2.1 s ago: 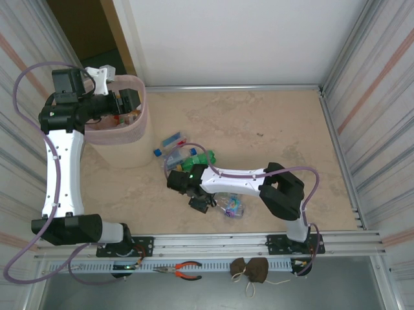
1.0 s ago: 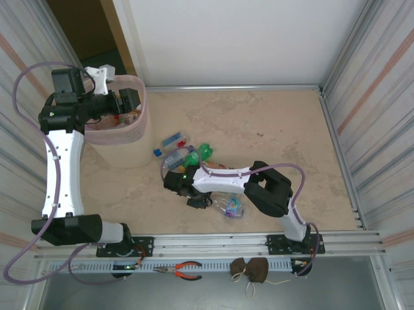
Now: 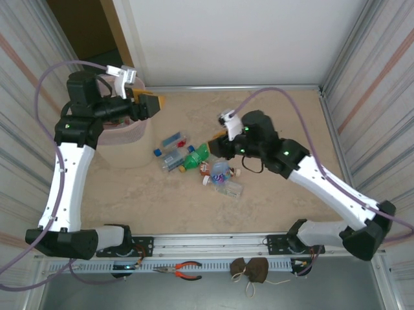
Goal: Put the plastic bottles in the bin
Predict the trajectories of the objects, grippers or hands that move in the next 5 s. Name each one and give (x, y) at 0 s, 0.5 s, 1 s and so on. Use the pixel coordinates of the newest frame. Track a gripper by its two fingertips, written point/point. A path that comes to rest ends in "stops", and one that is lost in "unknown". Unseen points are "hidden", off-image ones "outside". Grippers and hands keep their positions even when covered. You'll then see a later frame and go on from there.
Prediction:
clear bottle with colorful label: (219, 169) (224, 145) (224, 145) (224, 145) (218, 135) (210, 122) (161, 96) (126, 91) (125, 107) (128, 115) (129, 116)
robot's left gripper: (153, 94)/(163, 100) (198, 119)/(203, 138) (221, 138)/(221, 164) (228, 144)/(226, 164) (228, 148)/(227, 160) (224, 139)/(225, 153) (165, 101)/(175, 108) (125, 96)/(136, 96) (125, 110)/(139, 109) (120, 101)/(137, 100) (125, 98)/(140, 99)
robot's right gripper: (207, 143)/(213, 139) (225, 117)/(230, 113) (228, 120)/(232, 114) (228, 120)/(232, 114) (228, 121)/(232, 115) (233, 124)/(245, 110) (244, 122)/(259, 108) stops

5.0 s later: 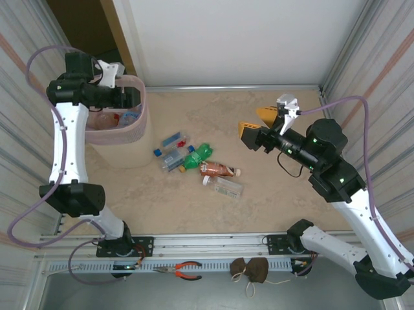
green plastic bottle: (197, 158) (197, 158) (197, 158) (197, 158) (197, 158) (197, 155) (196, 137) (179, 112) (111, 93) (84, 108) (94, 117)
robot's left gripper: (125, 98)/(140, 98) (165, 105)/(179, 111) (194, 128)/(207, 137) (203, 140)/(214, 150) (204, 148)/(214, 157) (206, 147)/(214, 154) (211, 121)/(220, 129) (191, 87)/(204, 96) (107, 63)/(126, 69) (74, 83)/(92, 84) (87, 102)/(102, 101)
robot's right gripper: (241, 122)/(257, 111) (241, 123)/(257, 113) (242, 122)/(258, 113) (244, 123)/(260, 113) (245, 123)/(262, 113) (247, 123)/(264, 113) (248, 123)/(265, 113) (249, 124)/(266, 113) (248, 123)/(265, 113) (240, 121)/(256, 111) (239, 122)/(255, 112)

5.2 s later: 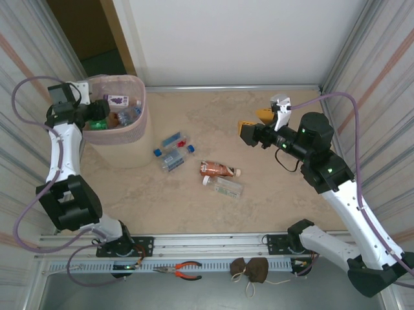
robot's left gripper: (92, 107)/(106, 106) (88, 102)/(107, 100) (92, 94)/(104, 93) (100, 103)/(110, 102) (105, 98)/(114, 97) (132, 106)/(137, 106) (131, 105)/(138, 105) (136, 94)/(145, 98) (184, 114)/(191, 121) (197, 135)/(203, 143) (193, 142)/(200, 151)
robot's right gripper: (241, 122)/(256, 112) (243, 121)/(258, 112) (243, 122)/(258, 113) (243, 122)/(259, 113) (245, 123)/(260, 114) (246, 124)/(261, 115) (247, 124)/(262, 115) (248, 125)/(262, 116) (248, 124)/(263, 115) (251, 127)/(266, 118) (251, 127)/(267, 118)

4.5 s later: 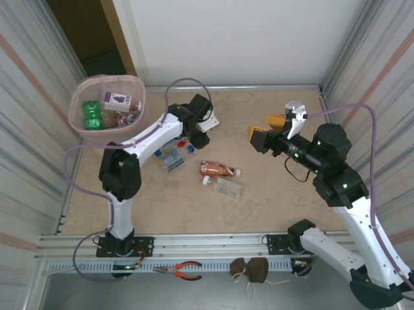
clear bottle with pale blue label: (177, 158) (177, 158) (177, 158) (177, 158) (178, 152) (177, 137) (157, 110) (128, 89) (118, 85) (119, 90) (120, 95)
robot's left gripper: (197, 135)/(203, 143) (193, 142)/(200, 151) (192, 145)/(197, 153) (190, 146)/(195, 153) (192, 146)/(195, 151) (198, 118)/(202, 123) (154, 76)/(161, 79) (101, 61)/(108, 59) (90, 72)/(94, 67) (96, 85)/(100, 76) (88, 82)/(96, 70)

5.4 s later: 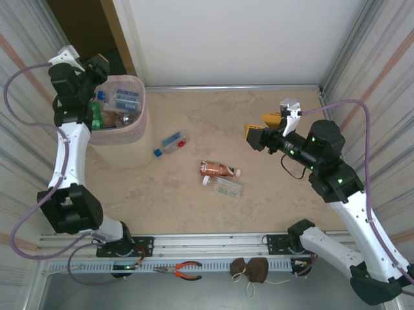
clear bottle with white cap: (224, 187) (224, 187) (224, 187) (224, 187) (224, 187) (222, 186) (220, 186) (217, 180) (210, 152) (213, 129) (207, 125)
brown coffee bottle: (219, 170) (219, 170) (219, 170) (219, 170) (219, 170) (219, 167) (220, 163) (220, 161) hidden (220, 161) (220, 165)
robot's left gripper: (95, 63)/(102, 58) (115, 85)/(119, 82) (115, 85)/(119, 82) (117, 78)/(122, 76) (129, 98)/(135, 97) (131, 102)/(137, 102) (132, 103)/(137, 102) (135, 104)/(142, 103) (163, 108)/(174, 110) (194, 121)/(208, 127) (204, 124)/(220, 129)
robot's right gripper: (247, 125)/(262, 116) (247, 125)/(262, 116) (247, 126)/(262, 118) (238, 135)/(253, 127) (221, 166)/(234, 155) (228, 191)/(240, 180) (229, 197)/(237, 189) (224, 197)/(230, 190) (215, 164)/(222, 159) (211, 146)/(218, 141) (211, 143)/(218, 139)

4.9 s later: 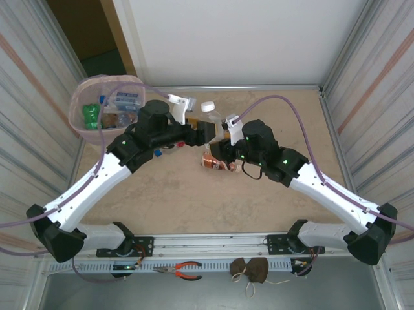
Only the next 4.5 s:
clear bottle with white cap: (212, 127) (187, 115) (161, 103) (136, 91) (102, 102) (92, 111) (95, 116) (101, 119) stops
brown coffee bottle: (220, 163) (220, 172) (221, 181) (221, 189) (224, 194) (223, 193) (221, 188) (220, 183) (219, 177) (219, 174)
robot's left gripper: (201, 123)/(217, 128) (209, 126)/(221, 129) (198, 116)/(211, 120) (127, 92)/(144, 93) (89, 102)/(106, 101) (81, 108)/(98, 109) (86, 117)/(106, 118) (84, 103)/(101, 104) (105, 108)/(115, 108) (173, 107)/(182, 115)
robot's right gripper: (211, 144)/(218, 139) (211, 143)/(219, 138) (213, 141)/(228, 132) (232, 133)/(248, 125) (230, 135)/(246, 128) (225, 136)/(239, 130) (223, 134)/(236, 128) (224, 133)/(237, 127) (226, 133)/(239, 127) (240, 134)/(255, 129)

